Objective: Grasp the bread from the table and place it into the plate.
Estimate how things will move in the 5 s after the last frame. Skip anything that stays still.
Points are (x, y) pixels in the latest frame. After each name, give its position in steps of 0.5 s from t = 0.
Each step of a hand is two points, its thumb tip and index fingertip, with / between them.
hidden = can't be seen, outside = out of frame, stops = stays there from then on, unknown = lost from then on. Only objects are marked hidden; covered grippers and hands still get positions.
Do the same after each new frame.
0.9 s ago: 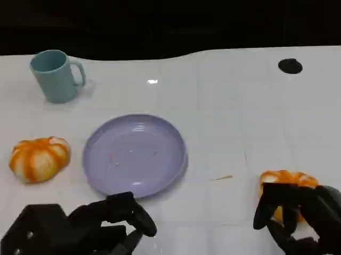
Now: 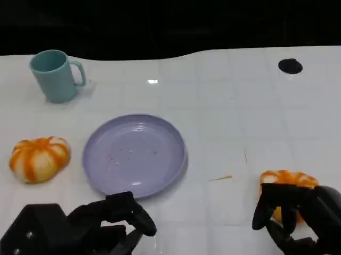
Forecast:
orange-striped bread roll: (288, 196) (288, 196) (288, 196) (288, 196) (288, 196) (287, 193) (283, 183) (270, 173) (245, 162) (219, 150) (166, 139)
left black robot hand: (139, 232)/(153, 234) (139, 232)/(153, 234) (139, 232)/(153, 234) (141, 231)/(155, 233) (143, 231)/(157, 233) (145, 230)/(159, 232) (146, 231)/(160, 233) (147, 232)/(161, 234) (147, 232)/(161, 234) (147, 232)/(161, 234) (151, 241)/(165, 242)
right black robot hand: (267, 223)/(256, 227) (270, 222)/(254, 211) (272, 222)/(251, 194) (276, 224)/(258, 185) (280, 226)/(265, 175) (278, 222)/(266, 170) (270, 206)/(260, 165) (255, 192)/(246, 159) (229, 181)/(221, 152) (203, 171)/(197, 145) (151, 161)/(144, 135)

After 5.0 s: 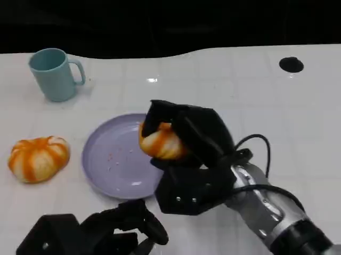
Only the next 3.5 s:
orange-striped bread roll: (166, 139) (149, 141) (145, 160) (147, 166) stops
left black robot hand: (151, 241)/(165, 242) (155, 243)/(168, 245) (154, 244)/(168, 246) (153, 246)/(168, 249) (153, 243)/(168, 245) (153, 240)/(167, 243) (150, 239)/(164, 242) (147, 239)/(161, 242)
right black robot hand: (151, 161)/(144, 135) (140, 157)/(123, 130) (140, 165)/(121, 125) (157, 180)/(132, 139) (189, 197)/(166, 158) (225, 209)/(208, 189) (256, 219)/(244, 220) (264, 225)/(254, 227)

